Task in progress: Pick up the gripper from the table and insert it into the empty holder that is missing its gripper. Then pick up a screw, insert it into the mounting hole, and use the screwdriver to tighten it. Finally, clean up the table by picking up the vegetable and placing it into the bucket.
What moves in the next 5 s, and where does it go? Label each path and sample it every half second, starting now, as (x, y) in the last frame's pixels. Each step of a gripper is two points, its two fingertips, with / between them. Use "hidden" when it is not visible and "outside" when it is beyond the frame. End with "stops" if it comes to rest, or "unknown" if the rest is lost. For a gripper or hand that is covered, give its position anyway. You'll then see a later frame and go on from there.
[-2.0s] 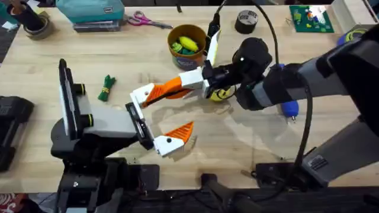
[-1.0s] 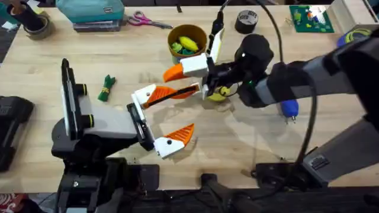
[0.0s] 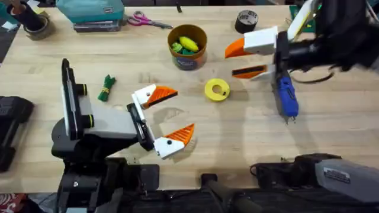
right gripper: (225, 57)/(232, 73) (242, 62)/(256, 68) (255, 70)/(273, 68) (243, 86)/(253, 85) (226, 95)/(235, 93) (219, 96)/(228, 94) (216, 96)/(226, 93) stops

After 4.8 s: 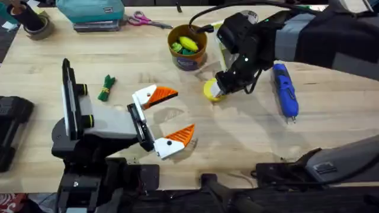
small black screw: hidden hidden hidden hidden (224, 81) (231, 54) (233, 41) (224, 40) hidden hidden hidden
right gripper: (218, 95)/(225, 93) (218, 94)/(225, 92) (220, 94)/(224, 92) (221, 93)/(224, 92) (223, 80)/(226, 79) (230, 53)/(233, 52) (232, 39)/(235, 39) (209, 43)/(212, 43) (187, 48)/(189, 48) (174, 51)/(177, 51) (158, 65)/(161, 65)

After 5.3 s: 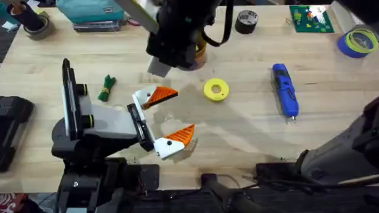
right gripper: (155, 73)/(158, 73) (155, 80)/(158, 80) (153, 84)/(156, 84) (150, 88)/(153, 88) (148, 93)/(151, 93) stops

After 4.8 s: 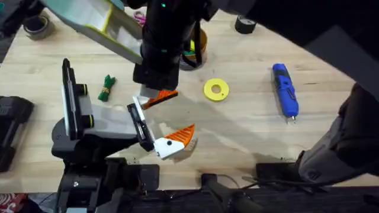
orange ribbed gripper finger: (160, 95) (160, 95) (160, 95) (160, 95) (160, 95) (160, 95) (160, 95) (160, 95) (160, 95) (160, 95) (165, 105)
small black screw: hidden hidden hidden hidden hidden hidden (149, 95) (149, 95) (149, 95) (149, 95) (153, 104)
left gripper: (178, 93)/(194, 124) (178, 93)/(194, 124) (178, 93)/(194, 124) (178, 93)/(194, 124) (178, 93)/(194, 124) (178, 93)/(194, 124) (178, 93)/(194, 124) (178, 93)/(194, 124) (178, 93)/(194, 124) (178, 93)/(194, 124) (183, 102)/(189, 114)
right gripper: (147, 95)/(150, 95) (147, 95)/(150, 95) (147, 95)/(150, 95) (147, 95)/(150, 95) (146, 114)/(150, 86) (143, 110)/(150, 78) (164, 87)/(175, 51) (202, 95)/(217, 56) (225, 106)/(242, 68) (227, 107)/(244, 71) (229, 104)/(246, 70)

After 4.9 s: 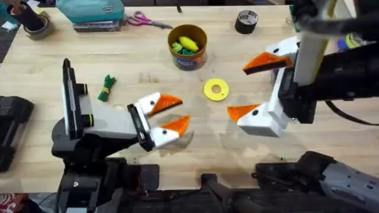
blue electric screwdriver: (285, 92) (285, 92) (285, 92) (285, 92) (285, 92) (285, 92) (285, 92) (285, 90) (285, 89) (301, 50) (273, 2)
left gripper: (182, 102)/(189, 115) (185, 105)/(186, 107) stops
right gripper: (227, 107)/(243, 71) (235, 91)/(259, 64) (273, 78)/(291, 66) (288, 71)/(317, 64) (269, 78)/(300, 75) (266, 84)/(296, 84) (264, 85)/(294, 85) (269, 84)/(292, 84) (274, 82)/(290, 82) (291, 41)/(307, 41) outside

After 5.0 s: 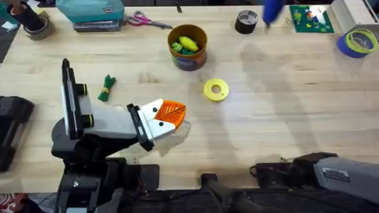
blue electric screwdriver: (273, 2) hidden (156, 2) (136, 2) (129, 8) (123, 20) (125, 31) (127, 41) (130, 47) (129, 49) (129, 50)
right gripper: outside outside outside outside outside outside outside (95, 12)/(112, 0) (104, 29)/(117, 3) (108, 41)/(119, 13) (110, 47)/(121, 18)

